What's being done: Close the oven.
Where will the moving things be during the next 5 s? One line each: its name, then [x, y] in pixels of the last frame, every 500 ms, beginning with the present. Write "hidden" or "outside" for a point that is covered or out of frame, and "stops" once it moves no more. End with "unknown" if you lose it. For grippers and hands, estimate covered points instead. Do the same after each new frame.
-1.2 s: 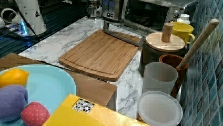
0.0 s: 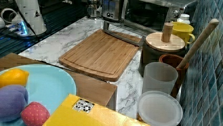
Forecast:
toaster oven door: [132, 30] [132, 30] [132, 30] [132, 30] [132, 30] [132, 30] [132, 30] [132, 30] [132, 29] [133, 27] [136, 23]

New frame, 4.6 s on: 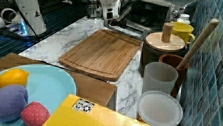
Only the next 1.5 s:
toaster oven door: [133, 26] [137, 22] [142, 17] [145, 15]

